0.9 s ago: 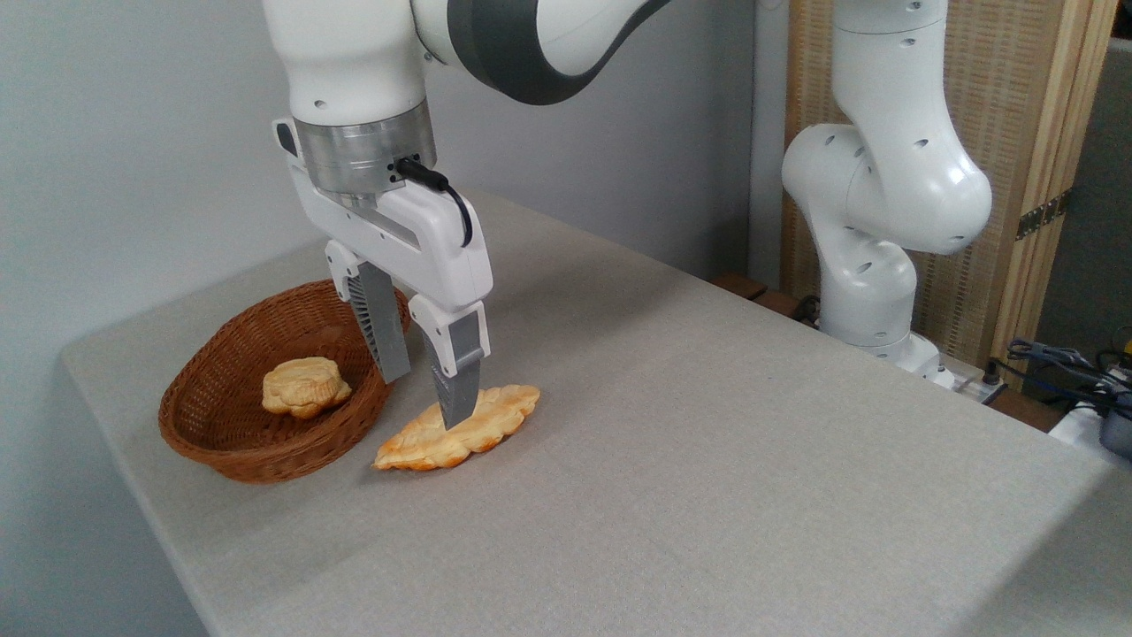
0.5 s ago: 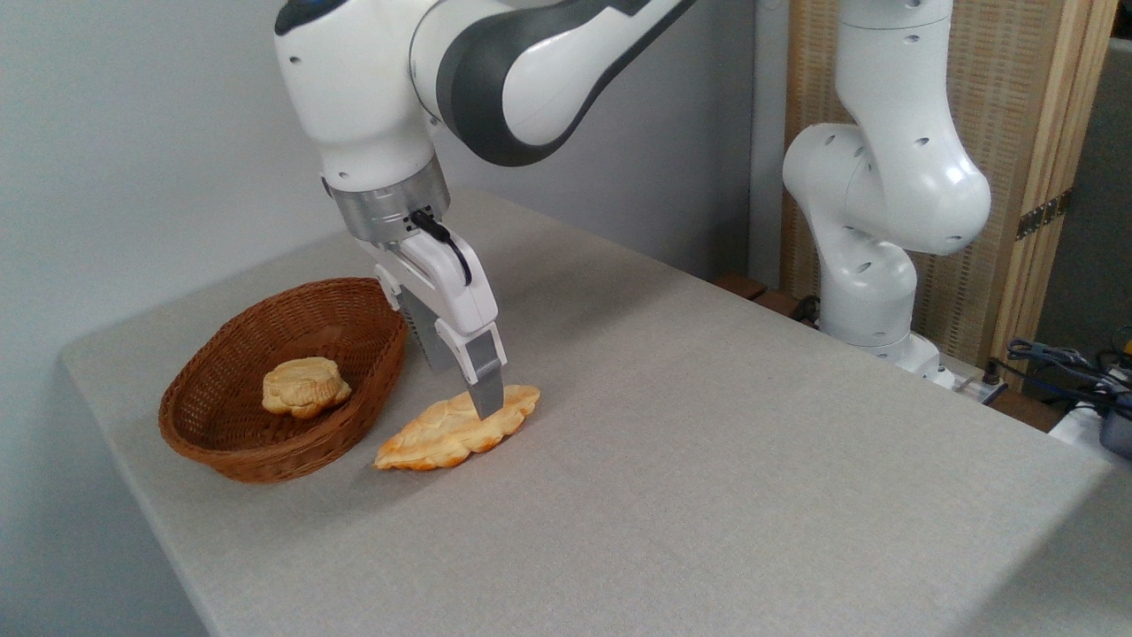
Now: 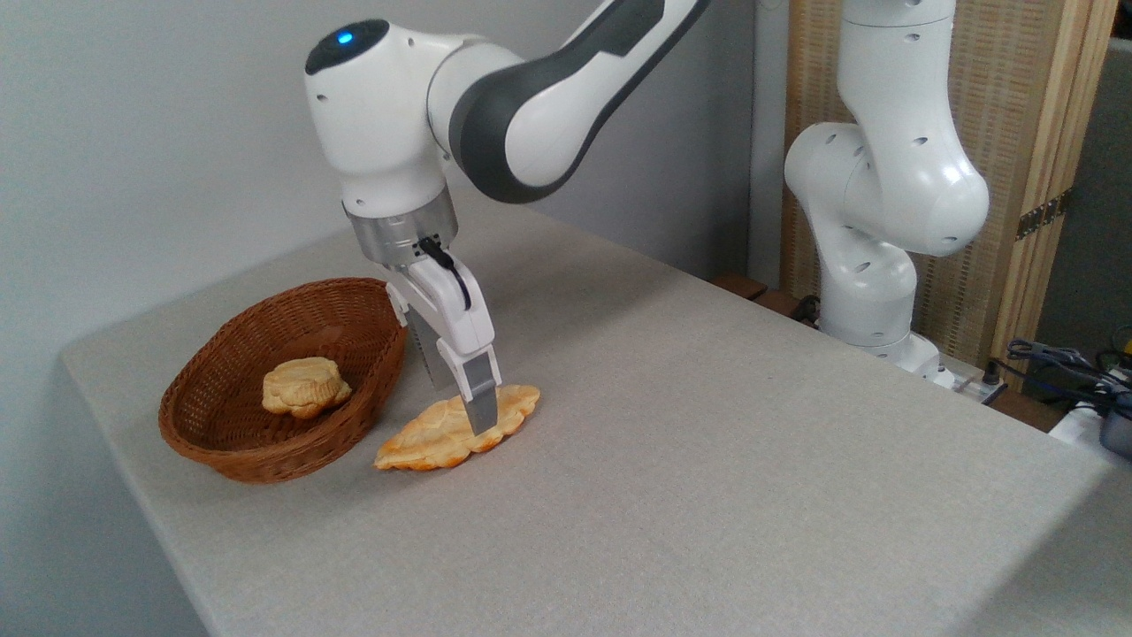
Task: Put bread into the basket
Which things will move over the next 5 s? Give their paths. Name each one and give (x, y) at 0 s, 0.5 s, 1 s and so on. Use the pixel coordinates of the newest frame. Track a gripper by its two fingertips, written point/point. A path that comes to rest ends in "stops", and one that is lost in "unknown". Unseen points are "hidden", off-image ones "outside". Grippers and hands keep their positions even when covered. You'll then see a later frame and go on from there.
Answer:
long golden croissant bread: (456, 430) (456, 432) (455, 430) (427, 408) (386, 372) (302, 340) (302, 341) (296, 341) (294, 341) (251, 349) (249, 352)
robot gripper: (442, 386)/(481, 434) (437, 403)/(472, 448) (439, 405)/(467, 446) (411, 383)/(442, 416) (368, 347)/(403, 372) (283, 322)/(329, 336) (279, 326)/(331, 341) (273, 327)/(339, 344) (271, 329)/(348, 345) (325, 326)/(391, 343) (377, 377)/(433, 416)

